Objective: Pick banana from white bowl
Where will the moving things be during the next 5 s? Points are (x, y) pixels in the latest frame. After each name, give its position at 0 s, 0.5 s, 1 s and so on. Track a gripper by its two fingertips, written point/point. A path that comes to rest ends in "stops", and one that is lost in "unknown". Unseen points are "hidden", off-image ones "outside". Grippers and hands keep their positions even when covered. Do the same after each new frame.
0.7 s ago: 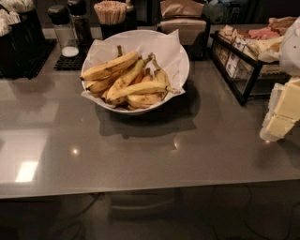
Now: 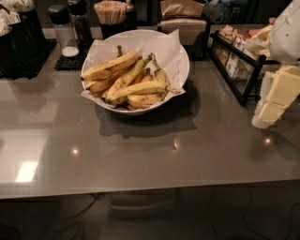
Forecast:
robot gripper: (258, 123)/(245, 49) (223, 96)/(196, 28) (206, 83)/(175, 19) (189, 76)/(158, 13) (151, 62)/(119, 7) (141, 65)/(109, 13) (130, 62)/(105, 22) (124, 59)/(107, 29) (122, 61)/(105, 30) (120, 66)/(103, 34) (118, 73)/(103, 41)

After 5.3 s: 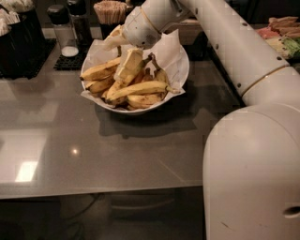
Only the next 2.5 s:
spotted yellow banana: (110, 66) (110, 66) (110, 66) (108, 65) (107, 65) (115, 55)
robot gripper: (118, 78)/(104, 47) (117, 78)/(103, 49) (113, 76)/(102, 52) (111, 74)/(104, 57) (110, 73)/(105, 58) (119, 64)/(114, 48)

